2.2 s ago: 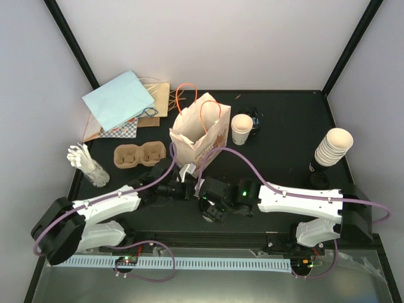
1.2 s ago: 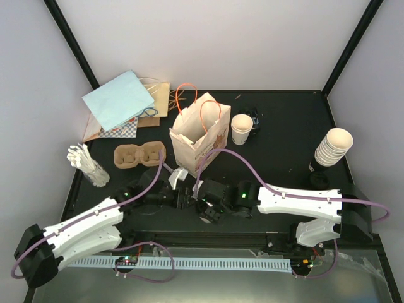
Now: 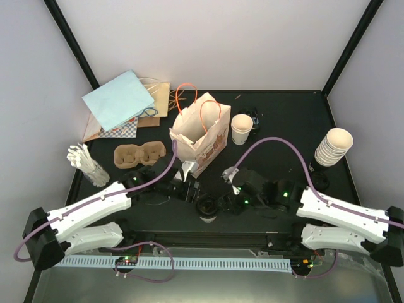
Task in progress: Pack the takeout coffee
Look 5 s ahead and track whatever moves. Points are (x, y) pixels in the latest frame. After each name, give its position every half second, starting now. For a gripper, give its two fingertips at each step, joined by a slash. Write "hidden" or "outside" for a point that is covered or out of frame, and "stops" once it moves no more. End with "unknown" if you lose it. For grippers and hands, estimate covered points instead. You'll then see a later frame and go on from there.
robot's left gripper: (195, 191)/(208, 194) (195, 197)/(215, 208) (199, 200)/(218, 211) (198, 200)/(215, 210) (197, 200)/(213, 210) (198, 199)/(214, 208) (198, 198)/(218, 210) (194, 194)/(216, 207) (192, 198)/(214, 212) (194, 199)/(212, 210) (194, 200)/(211, 211)
robot's right gripper: (216, 205)/(230, 195) (219, 210)/(225, 208) (219, 209)/(222, 208) (219, 209)/(221, 209) (218, 210)/(220, 210) (219, 206)/(223, 206) (220, 201)/(224, 201) (217, 200)/(221, 200) (217, 200)/(221, 199) (216, 201)/(220, 201) (215, 203)/(218, 203)

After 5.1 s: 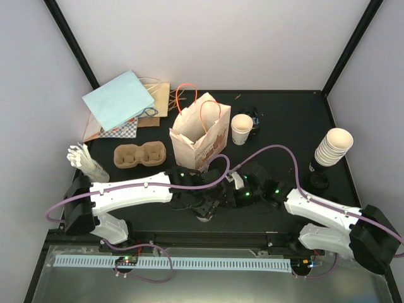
white coffee cup with black lid: (204, 210) (204, 209) (211, 204) (218, 194) (218, 191) (218, 191) (218, 191) (219, 191) (220, 189) (225, 186) (229, 184)
robot's left gripper: (195, 200)/(211, 211) (195, 200)/(211, 210) (200, 195)/(216, 206) (210, 180)/(226, 190) (209, 170)/(231, 184) (160, 134)/(186, 139) (144, 145)/(170, 149) (143, 149)/(168, 152) (145, 147)/(169, 151) (148, 138)/(172, 141) (161, 123)/(181, 126)
robot's right gripper: (215, 203)/(218, 203) (215, 200)/(220, 200) (237, 180)/(244, 180) (246, 180)/(253, 180) (245, 176)/(259, 174) (219, 186)/(238, 174) (211, 188)/(231, 176) (212, 190)/(227, 180) (214, 188)/(229, 179) (220, 184)/(236, 176) (225, 184)/(241, 176)

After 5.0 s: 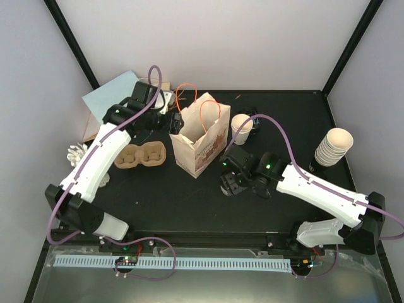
paper bag with orange handles: (200, 136) (200, 135) (202, 133) (202, 155) (204, 147) (205, 152) (203, 159) (204, 163) (205, 165) (206, 166) (208, 167)
white coffee cup with black lid: (230, 184) (238, 174) (253, 164) (266, 159) (268, 145) (260, 147) (240, 160) (223, 169) (212, 179) (211, 174) (211, 170)
robot's left gripper: (163, 121)/(182, 124) (182, 114)/(182, 114) (191, 121)/(192, 122) (185, 143)/(185, 143) (189, 132)/(189, 132) (191, 144)/(191, 144) (194, 153)/(194, 153) (197, 155)/(197, 155) (199, 158)/(199, 158) stops
robot's right gripper: (225, 184)/(242, 175) (232, 172)/(248, 163) (248, 165)/(266, 156) (261, 164)/(281, 157) (268, 152)/(289, 145) (263, 156)/(282, 147) (248, 171)/(262, 157) (228, 180)/(239, 166) (218, 186)/(228, 170) (217, 185)/(228, 167) (215, 179)/(225, 162)

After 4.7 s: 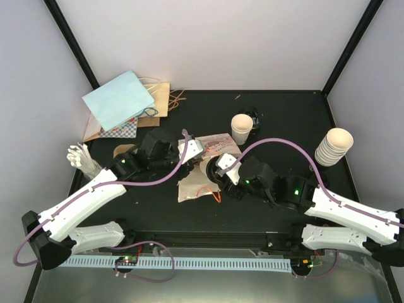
paper bag with orange handles: (207, 167) (209, 168) (211, 170) (214, 173) (217, 176) (218, 179) (219, 181) (225, 183) stops
white coffee cup with black lid: (212, 168) (210, 171) (210, 174) (211, 177) (213, 179) (214, 181) (216, 182) (219, 185) stops
robot's left gripper: (201, 160)/(201, 160) (200, 160)/(200, 160) (202, 162)/(202, 163) (203, 164)/(204, 165) (204, 166)/(204, 166) (205, 171)/(205, 172) (205, 172)/(205, 173) (204, 170)/(208, 184) (183, 140)/(200, 158) (192, 130)/(208, 134) (211, 127)/(218, 128)
robot's right gripper: (216, 180)/(227, 163) (215, 183)/(224, 164) (216, 190)/(221, 171) (218, 190)/(220, 171) (219, 195)/(218, 177) (218, 196)/(217, 178) (221, 194)/(222, 177) (223, 199)/(223, 182) stops

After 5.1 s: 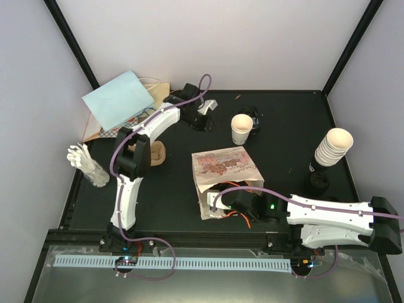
paper bag with orange handles: (226, 182) (225, 181) (222, 185) (218, 188) (217, 187) (215, 188) (213, 190) (211, 193) (212, 193) (215, 191) (216, 199)
robot's left gripper: (214, 130)/(217, 131) (212, 145)/(213, 145) (209, 154)/(210, 154) (209, 157)/(209, 157) (209, 158)/(209, 158) (208, 161)/(208, 161) (208, 164)/(208, 164) stops
robot's right gripper: (223, 197)/(224, 180) (221, 196)/(221, 179) (216, 197)/(216, 180) (214, 197)/(213, 181) (211, 194)/(211, 178) (203, 192)/(204, 175) (203, 195)/(203, 178) (200, 196)/(200, 180) (201, 196)/(201, 179) (205, 197)/(207, 180) (208, 209)/(209, 191)

